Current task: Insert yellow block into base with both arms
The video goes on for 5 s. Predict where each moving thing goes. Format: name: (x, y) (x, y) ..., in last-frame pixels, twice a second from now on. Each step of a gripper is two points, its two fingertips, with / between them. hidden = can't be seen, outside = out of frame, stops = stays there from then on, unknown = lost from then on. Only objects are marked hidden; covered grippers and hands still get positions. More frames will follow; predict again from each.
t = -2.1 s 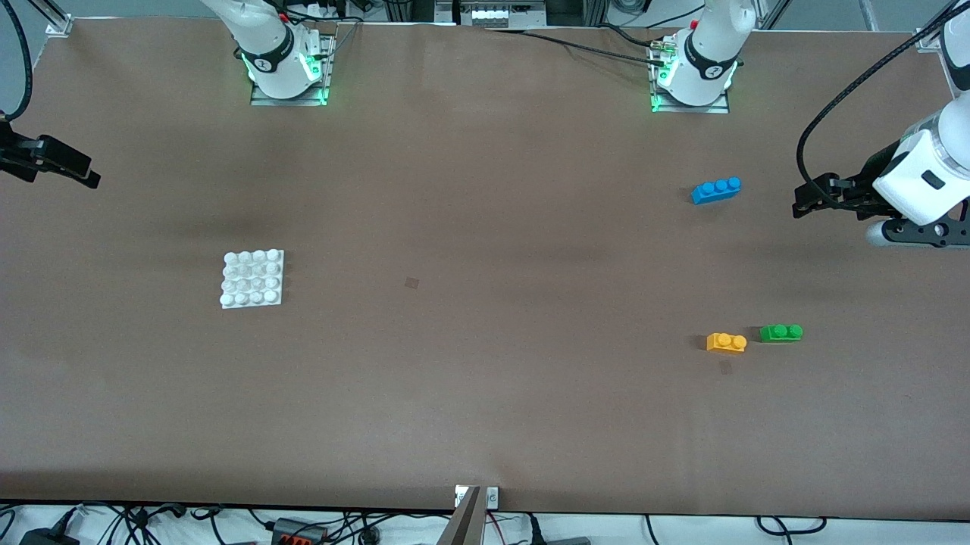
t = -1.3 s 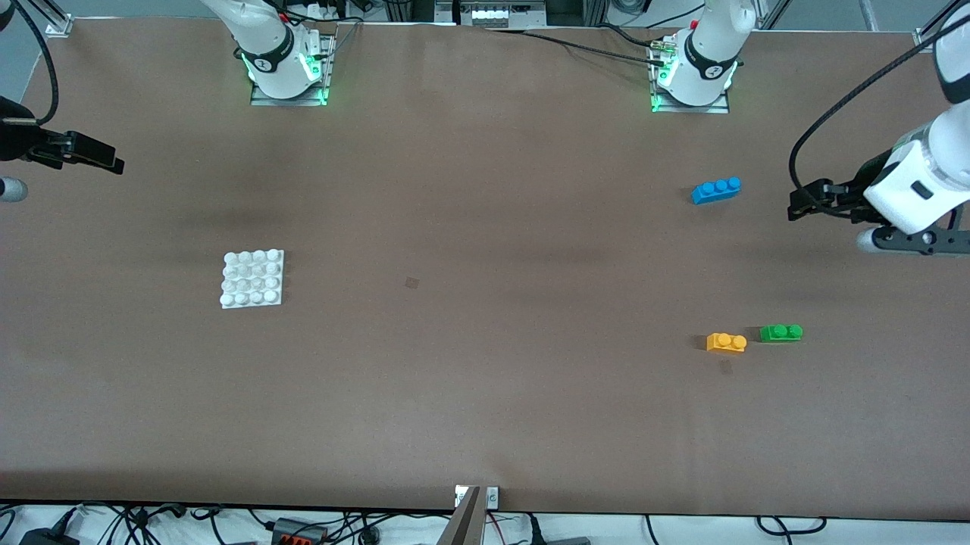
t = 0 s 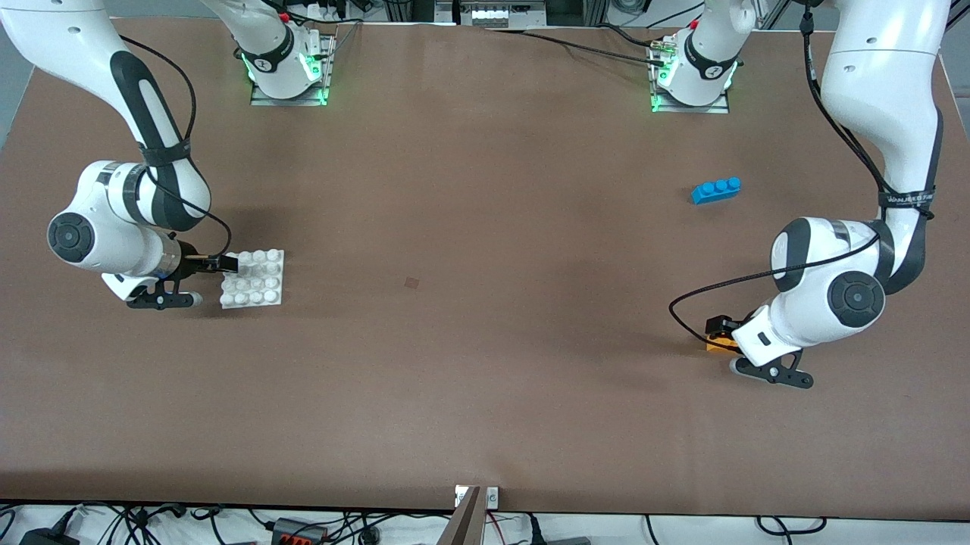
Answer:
white studded base: (253, 279) (253, 279) (253, 279) (259, 279) (282, 277) (344, 272) (420, 263) (489, 252) (513, 247) stops
robot's right gripper: (194, 269)/(233, 269) (212, 268)/(246, 267) (220, 269)/(252, 267) (226, 271)/(247, 270) (249, 271)/(271, 267) (311, 263)/(334, 261) (393, 255)/(416, 257) (468, 240)/(491, 242) (485, 239)/(509, 240) (429, 250)/(470, 251) (260, 222)/(311, 219)

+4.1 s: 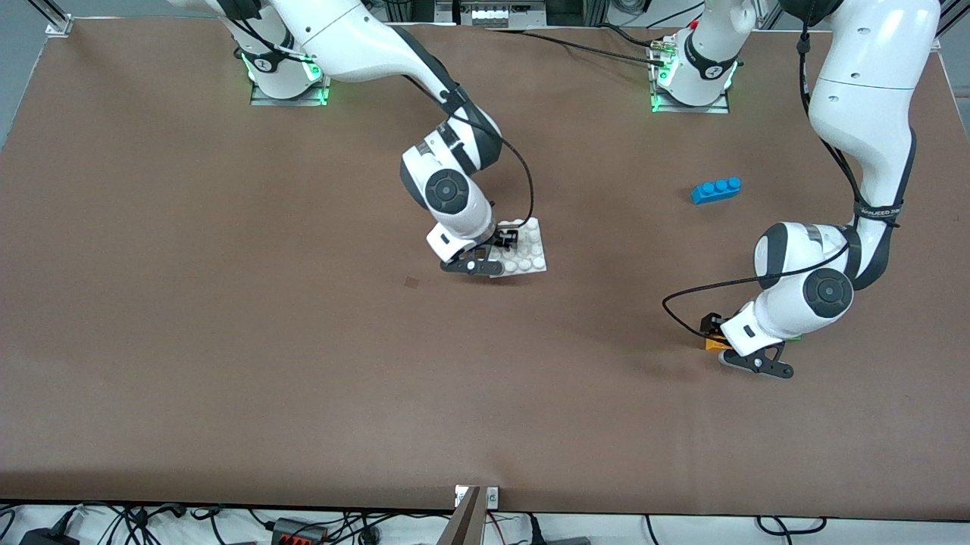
yellow block: (724, 342) (722, 342) (721, 342) (717, 341) (696, 333) (659, 321) hidden hidden hidden (524, 234) (520, 233)
robot's left gripper: (706, 334)/(740, 343) (707, 335)/(738, 343) (707, 335)/(737, 343) (707, 336)/(736, 343) (697, 329)/(725, 336) (645, 313)/(675, 318) (561, 279)/(591, 281) (528, 244)/(558, 246) (501, 227)/(529, 226) (503, 236)/(531, 235) (499, 235)/(527, 234)
robot's right gripper: (478, 246)/(506, 248) (398, 247)/(443, 247) (213, 211)/(267, 209) (100, 189)/(166, 188) (57, 197)/(116, 196) (39, 174)/(98, 171) (40, 157)/(101, 155) (40, 156)/(101, 154) (40, 156)/(101, 154) (31, 157)/(92, 157) (31, 157)/(92, 157)

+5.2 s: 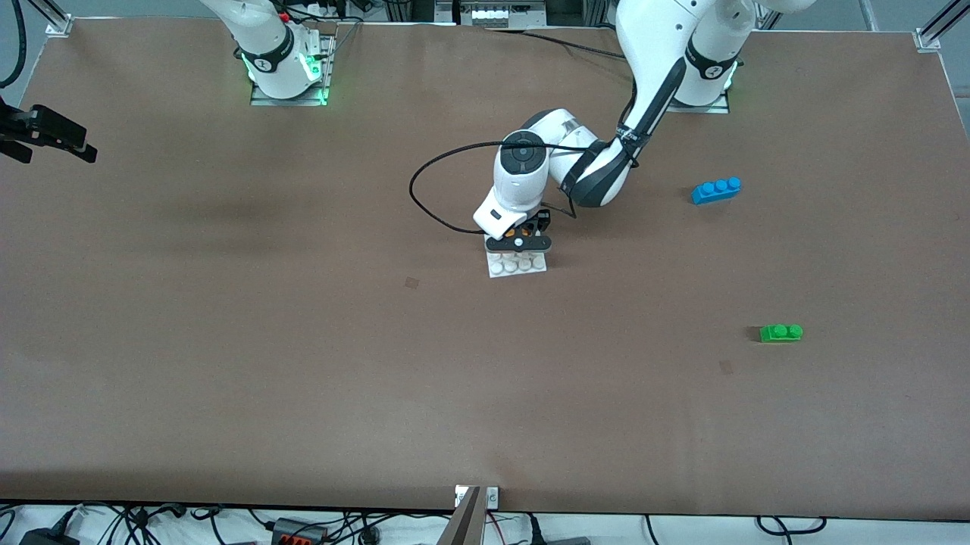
robot's left gripper: (498, 234)/(526, 233) (497, 229)/(525, 229) (501, 227)/(528, 227) (500, 228)/(527, 228) (499, 228)/(527, 228) (502, 231)/(530, 231) (508, 232)/(535, 231) (507, 232)/(534, 231) (502, 238)/(542, 236) (587, 277)/(632, 265) (758, 266)/(812, 255)

